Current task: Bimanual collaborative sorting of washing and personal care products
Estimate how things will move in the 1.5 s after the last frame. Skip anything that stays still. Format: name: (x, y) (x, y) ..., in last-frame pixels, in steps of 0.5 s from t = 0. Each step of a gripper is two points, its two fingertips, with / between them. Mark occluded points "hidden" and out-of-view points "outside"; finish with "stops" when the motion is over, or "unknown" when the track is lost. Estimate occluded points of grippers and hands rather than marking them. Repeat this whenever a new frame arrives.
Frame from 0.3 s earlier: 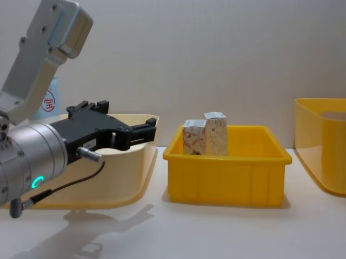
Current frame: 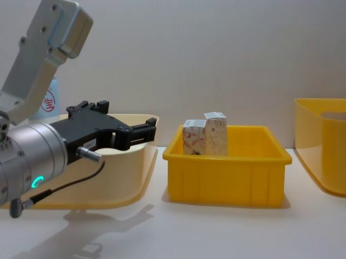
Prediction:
right gripper: outside (327, 93)/(345, 84) (310, 110)/(345, 100) (299, 122)/(345, 111)

